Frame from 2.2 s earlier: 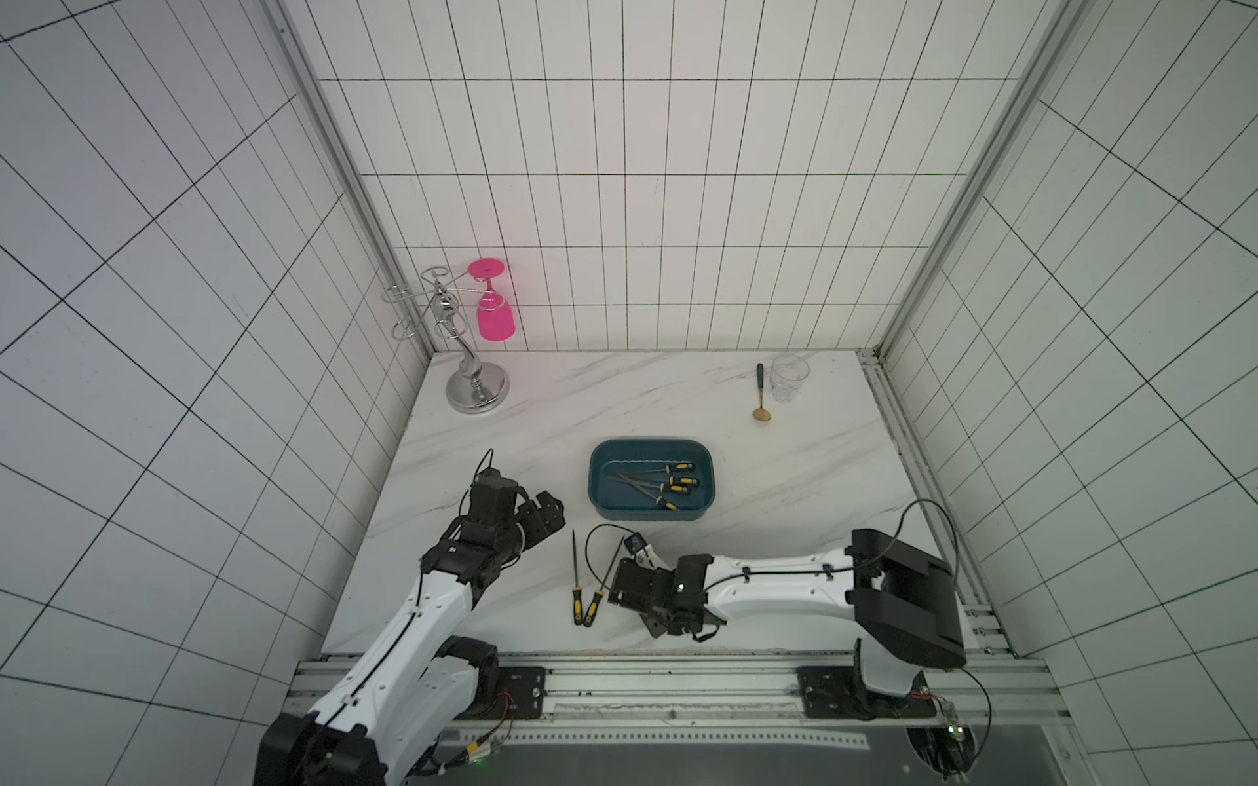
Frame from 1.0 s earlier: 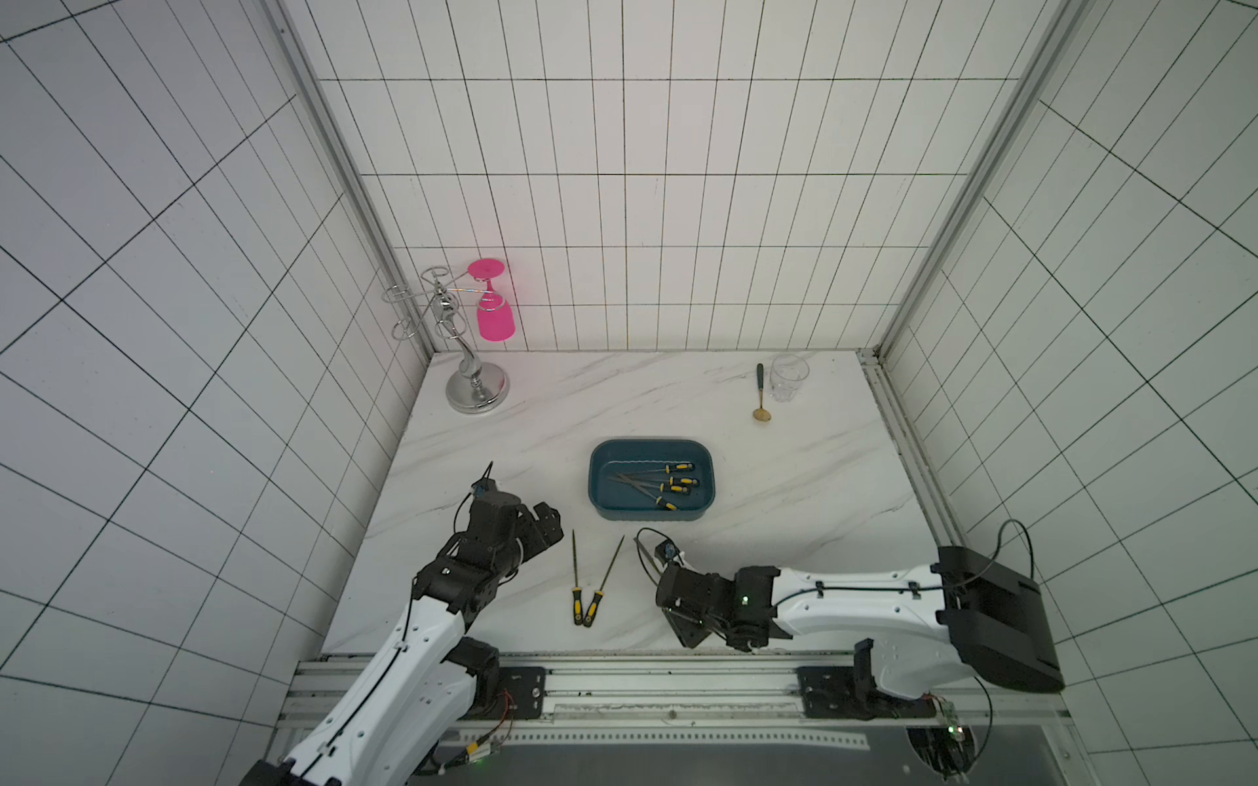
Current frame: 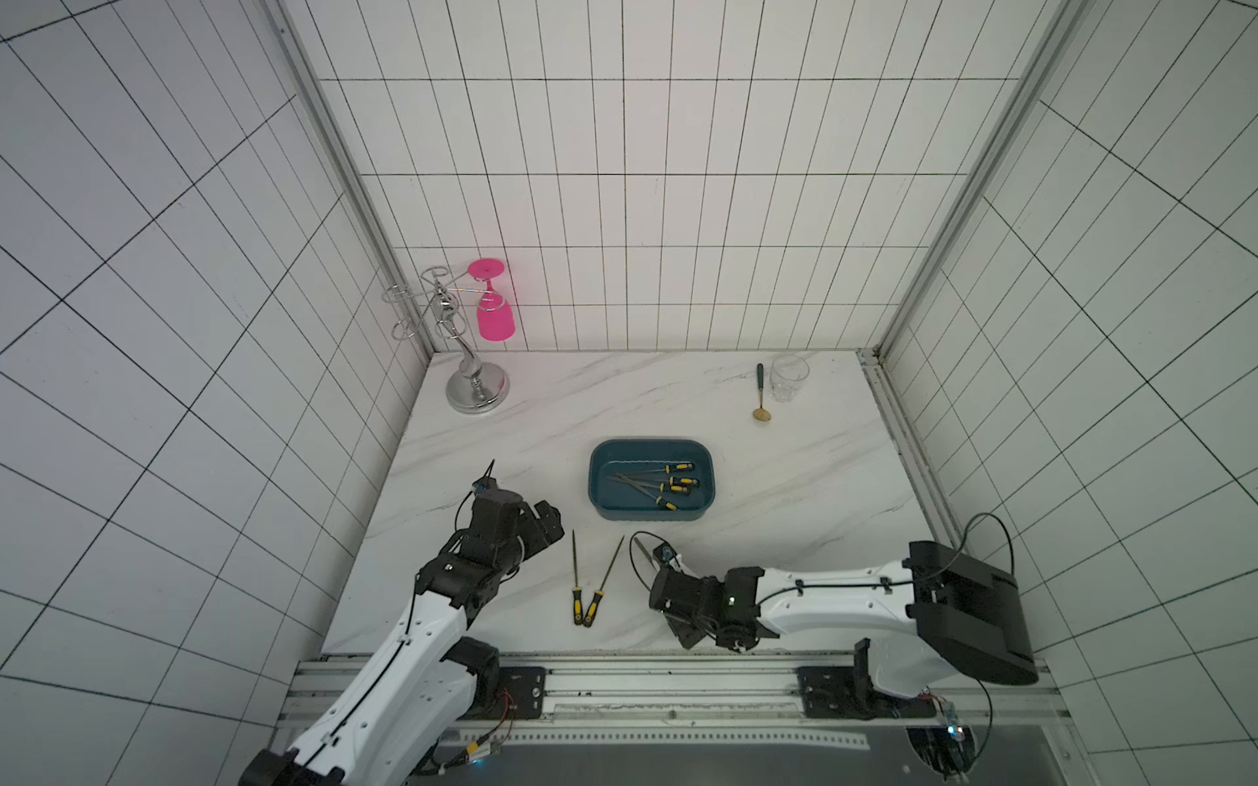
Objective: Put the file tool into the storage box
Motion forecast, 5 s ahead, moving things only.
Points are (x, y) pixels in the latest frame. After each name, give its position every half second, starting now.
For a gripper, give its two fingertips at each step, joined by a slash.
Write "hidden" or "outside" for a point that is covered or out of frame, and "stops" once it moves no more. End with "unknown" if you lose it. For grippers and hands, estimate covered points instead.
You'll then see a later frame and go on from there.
file with black and yellow handle: (664, 578) (666, 572) (670, 528) (661, 479) (656, 478) (655, 489) stops
robot's left gripper: (517, 539)/(558, 514) (512, 526)/(553, 501) (506, 498)/(544, 469) (524, 489)/(561, 463) (532, 512)/(567, 487) (532, 526)/(569, 501) (510, 532)/(549, 503) (501, 534)/(538, 502) (502, 538)/(539, 506) (506, 533)/(542, 501) (512, 535)/(547, 504)
robot's right gripper: (670, 617)/(689, 603) (684, 604)/(690, 599) (701, 551)/(707, 545) (689, 502)/(693, 496) (671, 494)/(681, 477) (682, 449)/(702, 433) (665, 521)/(690, 514) (611, 584)/(636, 575) (593, 601)/(618, 592) (584, 603)/(609, 594) (654, 605)/(679, 596)

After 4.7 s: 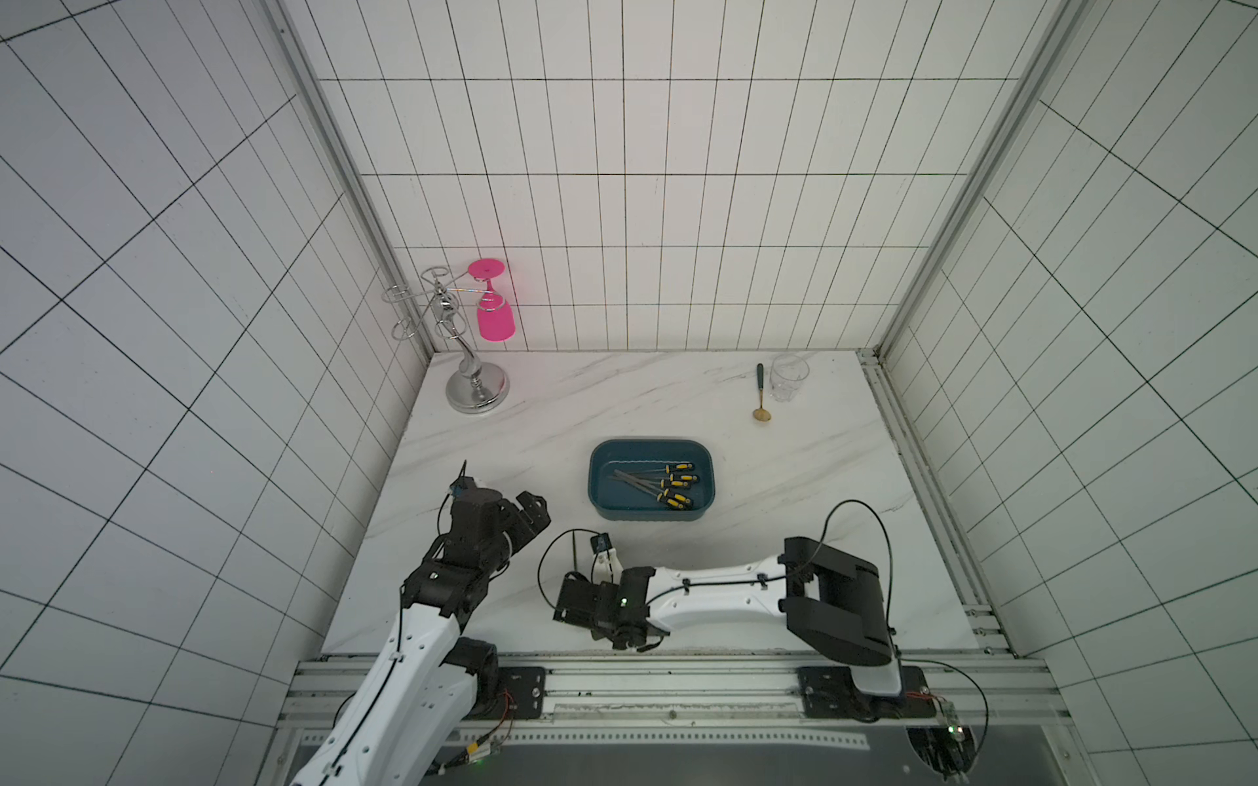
file with black and yellow handle: (603, 586) (621, 586) (621, 586) (621, 584) (630, 568) (651, 544) (653, 491) stops
robot's left gripper: (507, 533)/(543, 501) (514, 538)/(550, 507) (513, 540)/(550, 509) (508, 535)/(545, 504) (505, 531)/(544, 501) (510, 506)/(548, 480) (549, 474)/(579, 451) (551, 476)/(581, 453) (552, 495)/(585, 473) (544, 509)/(579, 486) (548, 527)/(585, 505)
robot's right gripper: (599, 606)/(623, 597) (660, 599)/(685, 587) (651, 607)/(668, 585) (643, 608)/(656, 589) (654, 597)/(658, 591) (668, 566)/(672, 559) (677, 511)/(682, 505) (676, 494)/(679, 488) (678, 487)/(680, 480) (676, 495)/(680, 485) (672, 469)/(682, 454)

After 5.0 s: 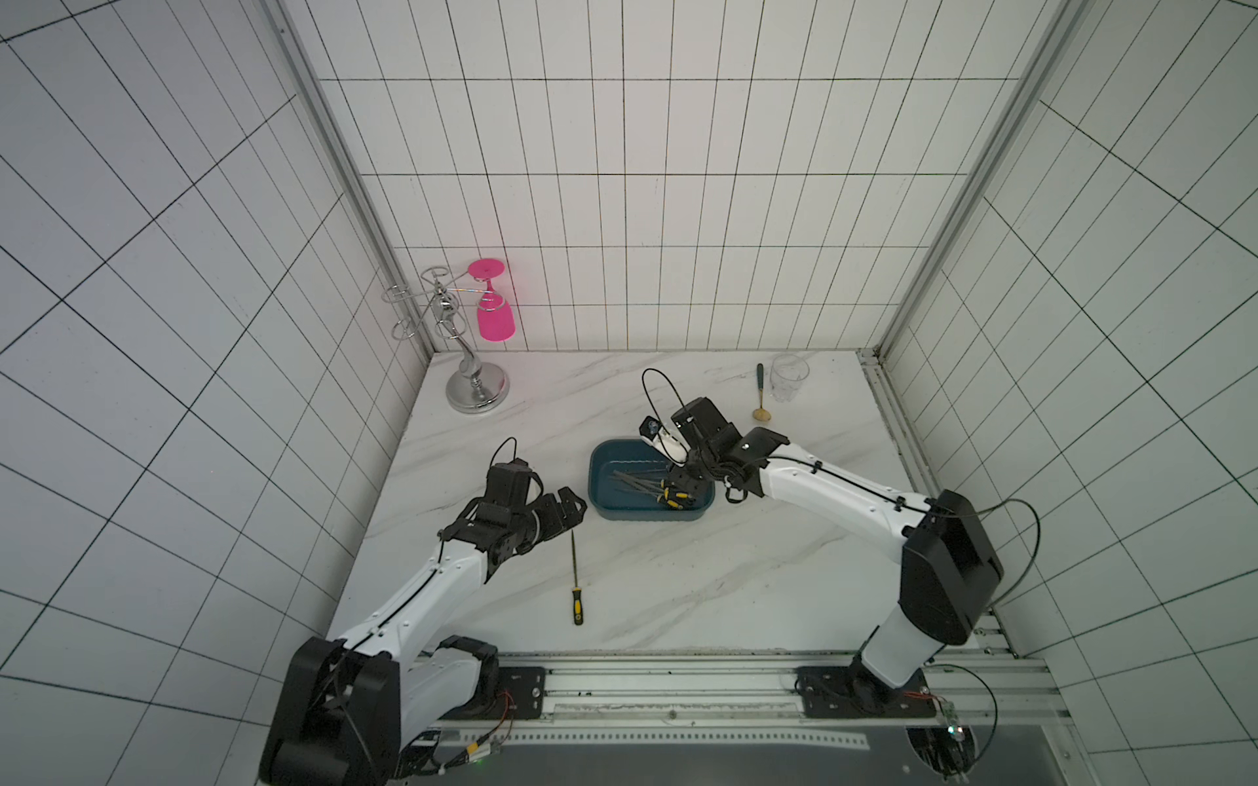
file with black and yellow handle: (576, 580) (576, 580) (579, 577) (587, 573) (603, 562) (609, 558) (609, 558) (609, 558) (609, 558) (610, 558) (607, 548)
robot's left gripper: (548, 527)/(585, 506) (542, 570)/(583, 549) (560, 601)/(605, 585) (589, 595)/(636, 584) (618, 576)/(666, 569) (539, 541)/(585, 522) (508, 531)/(548, 503) (502, 532)/(542, 502) (491, 532)/(529, 500) stops
robot's right gripper: (672, 469)/(682, 454) (700, 484)/(713, 471) (704, 499)/(717, 487) (711, 501)/(724, 489) (715, 499)/(729, 487) (681, 538)/(693, 526) (638, 573)/(651, 561) (615, 580)/(628, 567) (623, 582)/(634, 569) (624, 577)/(630, 570) (626, 570)/(631, 565)

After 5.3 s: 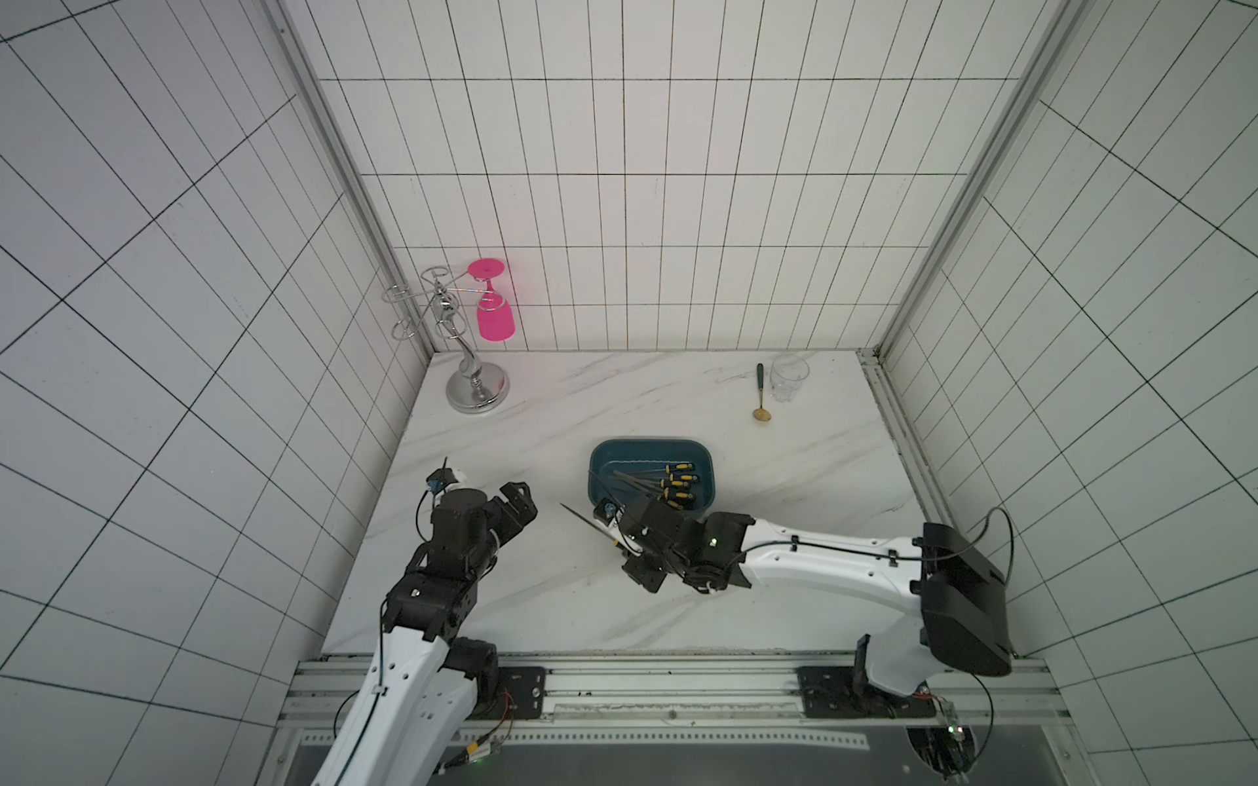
file with black and yellow handle: (601, 533) (627, 495) (651, 489) stops
robot's left gripper: (487, 518)/(526, 487) (507, 505)/(544, 477) (521, 495)/(556, 468) (523, 494)/(559, 468) (522, 493)/(559, 468) (518, 493)/(556, 468) (472, 469)/(517, 445) (457, 460)/(506, 443) (465, 460)/(512, 447) (467, 449)/(513, 437) (468, 450)/(515, 438)
robot's right gripper: (625, 551)/(629, 544) (649, 518)/(653, 512) (678, 499)/(681, 493) (679, 506)/(682, 501) (674, 499)/(677, 493) (671, 495)/(680, 476) (684, 447)/(721, 411) (801, 427)/(855, 425) (839, 435)/(892, 445) (843, 426)/(895, 437) (836, 434)/(887, 443)

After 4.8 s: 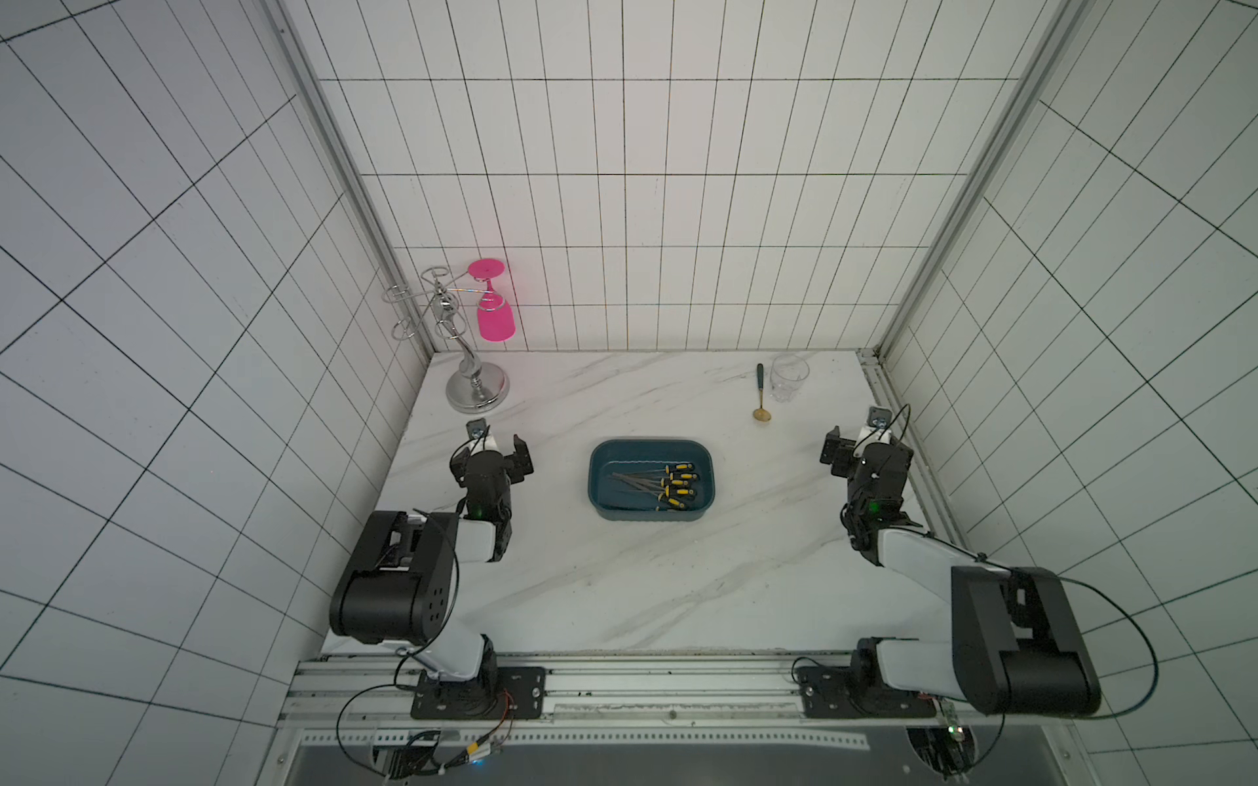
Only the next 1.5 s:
robot's right gripper: (840, 428)/(892, 438) (829, 456)/(878, 465) stops

